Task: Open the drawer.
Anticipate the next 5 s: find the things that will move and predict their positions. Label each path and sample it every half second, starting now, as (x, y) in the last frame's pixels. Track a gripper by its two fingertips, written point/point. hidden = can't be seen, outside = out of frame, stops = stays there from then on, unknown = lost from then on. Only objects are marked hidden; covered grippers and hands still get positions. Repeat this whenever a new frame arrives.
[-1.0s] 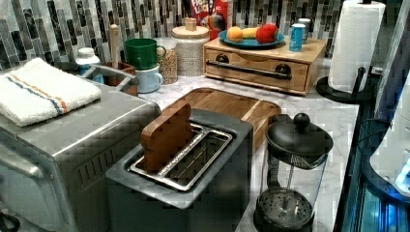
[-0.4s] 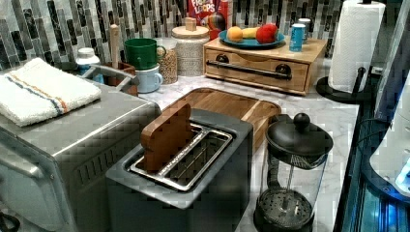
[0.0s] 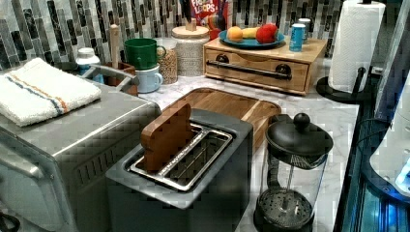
wooden drawer with black handle: (258, 69) (258, 69) (258, 69) (258, 69) (258, 69) (258, 69) (258, 69) (258, 69) (257, 70) (254, 72) (247, 76)
black robot gripper: (190, 22)/(220, 17) (215, 32)/(240, 28) (240, 42)/(260, 38) (251, 48)/(269, 43) (239, 51)/(255, 45) (235, 60)/(250, 52) (239, 73)/(254, 64) (241, 85)/(256, 75) (234, 90)/(250, 81) (229, 95)/(245, 85) (220, 103)/(236, 93)

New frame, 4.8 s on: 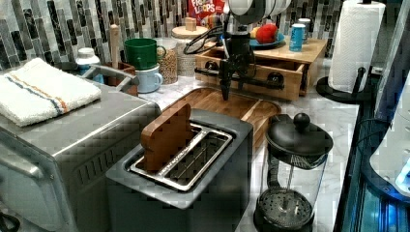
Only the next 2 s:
wooden drawer with black handle: (250, 74) (243, 80) (240, 82) stops
black robot gripper: (225, 100)/(240, 90) (212, 108)/(230, 98) (205, 113)/(224, 103) stops

